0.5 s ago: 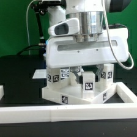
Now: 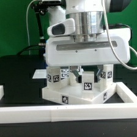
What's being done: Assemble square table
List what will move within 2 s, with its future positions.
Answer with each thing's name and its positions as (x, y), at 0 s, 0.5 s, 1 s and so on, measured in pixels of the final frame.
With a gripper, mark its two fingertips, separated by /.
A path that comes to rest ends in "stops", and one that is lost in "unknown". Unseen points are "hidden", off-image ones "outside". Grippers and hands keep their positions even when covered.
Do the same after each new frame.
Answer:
white tagged table leg: (88, 85) (85, 86) (83, 86) (77, 86) (77, 86)
white square tabletop with legs: (79, 88) (80, 89) (80, 88) (84, 88) (84, 88)
gripper: (82, 83)/(94, 82) (80, 83)/(90, 83) (80, 82)/(86, 84) (75, 82)/(79, 84) (74, 81)/(82, 85)

